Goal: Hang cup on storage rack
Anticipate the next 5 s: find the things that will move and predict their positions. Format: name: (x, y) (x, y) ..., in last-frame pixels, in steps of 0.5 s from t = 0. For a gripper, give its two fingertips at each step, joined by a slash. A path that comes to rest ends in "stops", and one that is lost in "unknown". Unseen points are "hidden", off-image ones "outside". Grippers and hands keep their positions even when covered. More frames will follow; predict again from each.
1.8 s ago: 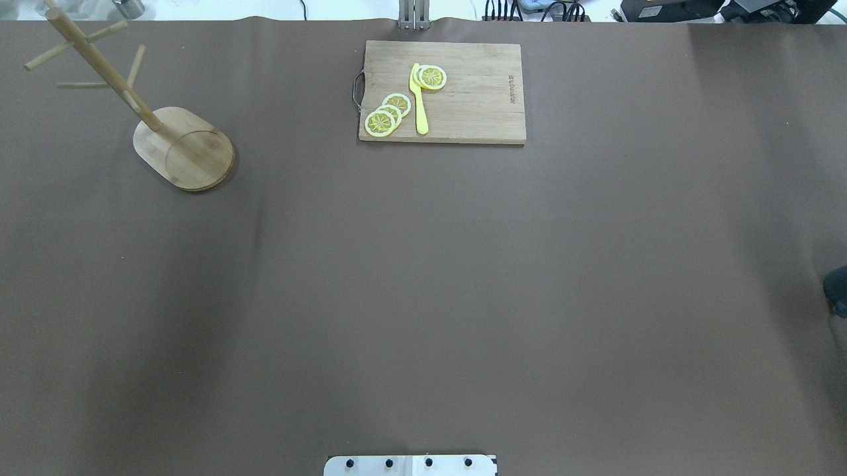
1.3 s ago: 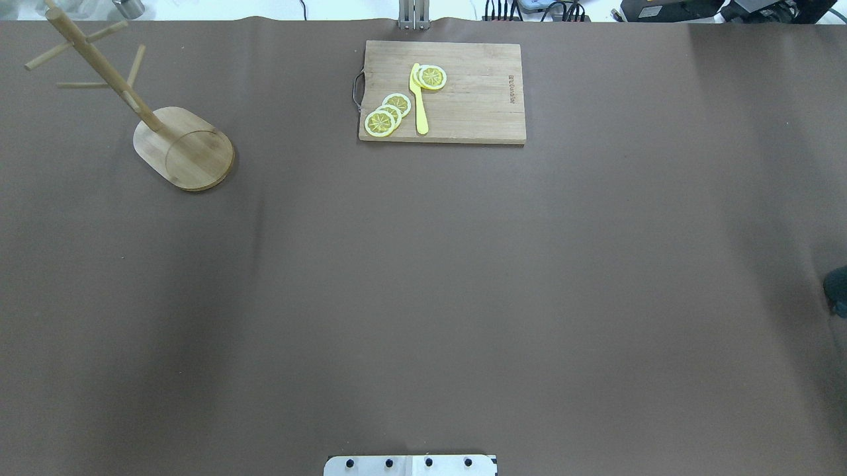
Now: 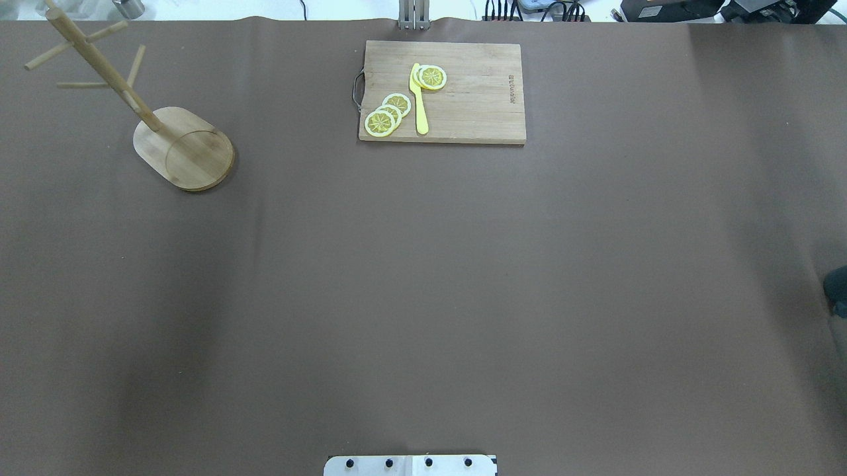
blue mug: (839, 290) (839, 290) (839, 290) (839, 290) (839, 290) (836, 276) (828, 247) (792, 191) (712, 148) (636, 153) (562, 175)
robot's right gripper: outside outside outside outside outside outside outside (816, 188)/(819, 188) (737, 147)/(740, 147) (663, 140)/(665, 141) (583, 179)/(586, 181)

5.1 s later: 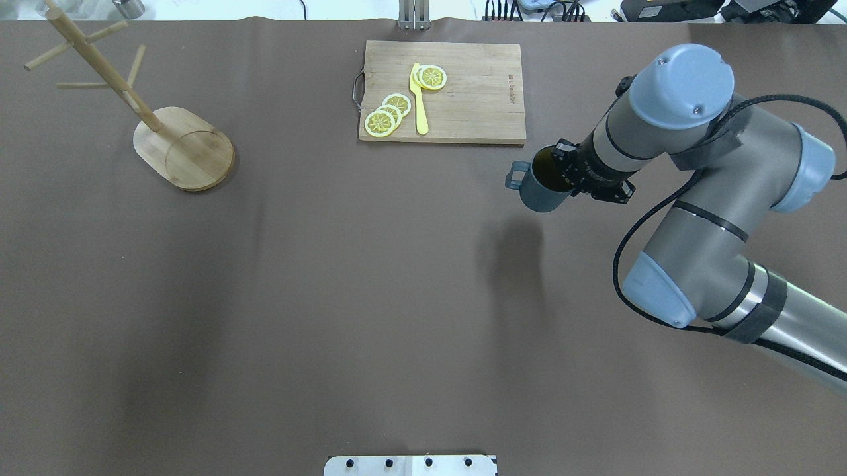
blue mug: (544, 180) (488, 210) (435, 223) (419, 230) (420, 238) stops
robot's left gripper: outside outside outside outside outside outside outside outside outside (66, 120)/(90, 152) (198, 129)/(226, 162)
robot's right gripper: (569, 189)/(571, 190) (510, 226)/(513, 229) (453, 239)/(455, 242) (431, 245)/(433, 247) (431, 244)/(442, 256) (439, 203)/(478, 232) (532, 141)/(585, 160) (675, 110)/(734, 115) (832, 149)/outside outside outside

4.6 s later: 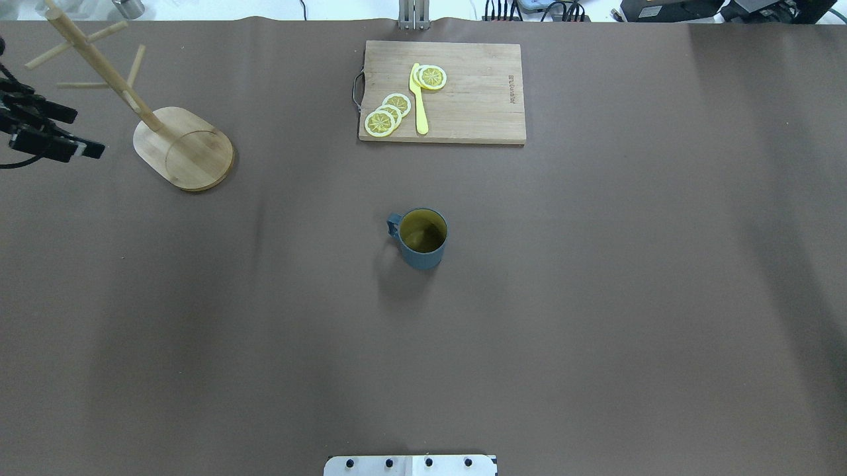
robot's left gripper: (80, 119)/(105, 151) (211, 133)/(238, 166) (300, 162)/(325, 195) (338, 191)/(363, 225) (363, 213)/(385, 244) (379, 218)/(396, 240) (386, 216)/(401, 235) (392, 214)/(406, 231) (391, 209)/(405, 225) (392, 201)/(407, 217) (402, 203)/(414, 217)

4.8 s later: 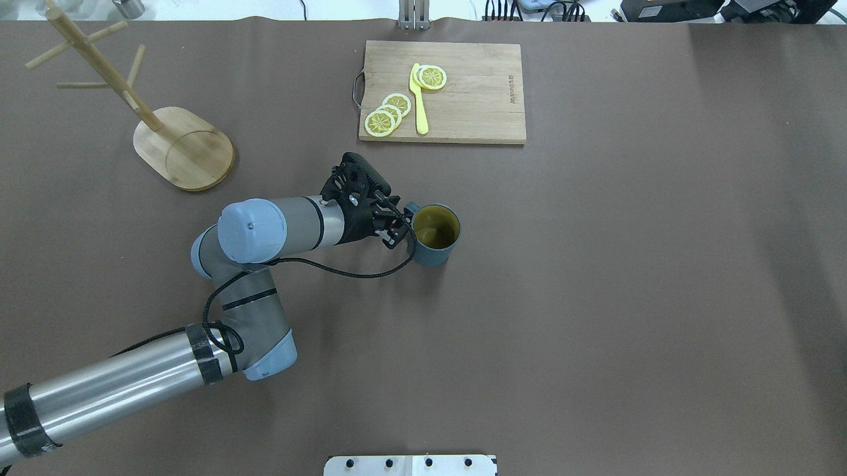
blue mug: (433, 234) (434, 234) (432, 208) (419, 173) (391, 129) (362, 86) (322, 50) (257, 32) (191, 14) (151, 15) (126, 21)
robot's left gripper: (398, 201)/(412, 216) (407, 208)/(416, 217) (413, 199)/(415, 200) (399, 165)/(401, 165) (387, 154)/(388, 153) (376, 129)/(376, 127) (344, 84)/(343, 81) (272, 44)/(270, 41) (224, 37)/(221, 34) (188, 51)/(186, 48) (166, 45)/(164, 42)

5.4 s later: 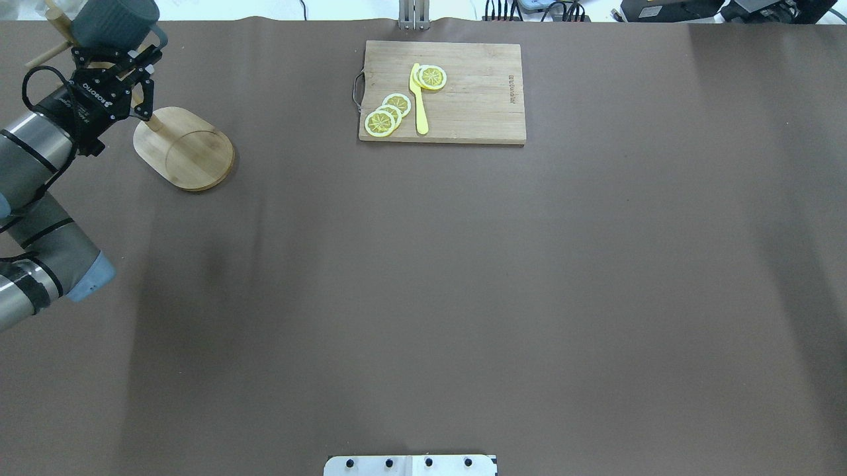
robot's left gripper: (159, 51)/(157, 49) (159, 56)/(157, 54) (163, 61)/(160, 59) (168, 68)/(155, 55) (177, 88)/(130, 44) (172, 81)/(121, 32) (182, 90)/(129, 35) (231, 135)/(190, 88) (247, 153)/(225, 129) (239, 155)/(249, 155) (221, 156)/(253, 179)

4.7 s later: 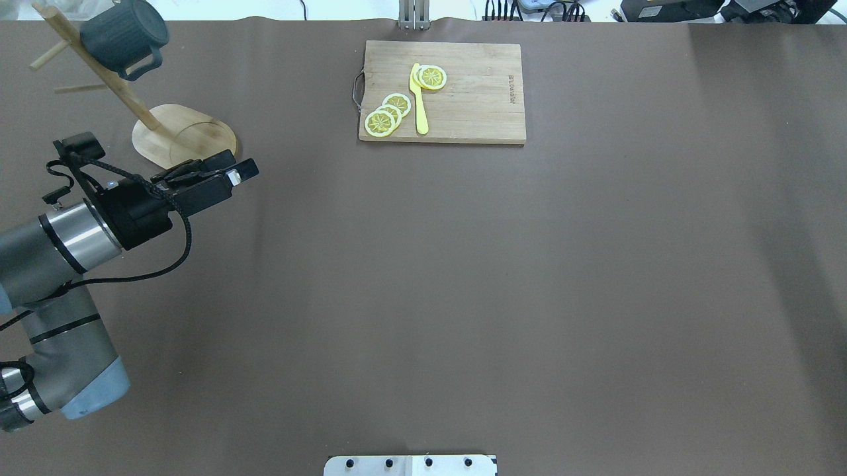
robot's left gripper: (233, 155)/(254, 165) (218, 153)/(255, 181) (194, 152)/(234, 188) (135, 116)/(175, 158) (61, 81)/(103, 132) outside/(22, 144) outside outside outside outside outside

